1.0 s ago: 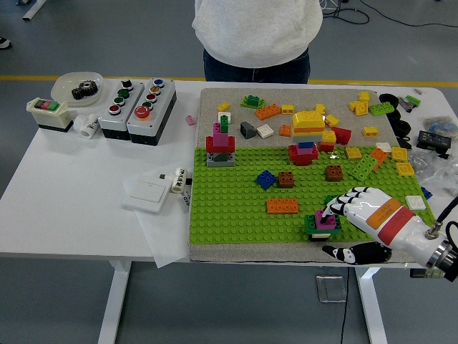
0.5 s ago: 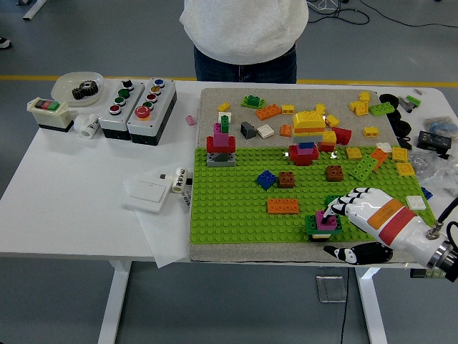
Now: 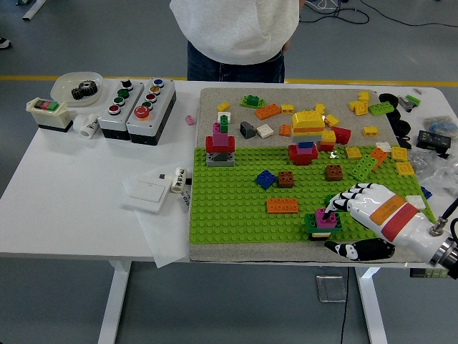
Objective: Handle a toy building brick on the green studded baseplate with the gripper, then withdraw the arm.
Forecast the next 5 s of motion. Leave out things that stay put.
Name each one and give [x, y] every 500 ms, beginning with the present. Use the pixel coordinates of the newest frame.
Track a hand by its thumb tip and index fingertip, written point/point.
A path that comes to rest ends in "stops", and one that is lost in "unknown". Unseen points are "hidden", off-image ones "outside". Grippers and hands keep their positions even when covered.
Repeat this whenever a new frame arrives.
white five-fingered robot hand: [326, 244]/[324, 219] [325, 232]/[325, 206] [335, 214]/[337, 187] [344, 202]/[348, 175] [347, 198]/[350, 170] [349, 194]/[352, 164] [353, 193]/[355, 162] [353, 188]/[356, 150] [353, 192]/[357, 154] [352, 196]/[356, 161] [354, 190]/[360, 157]

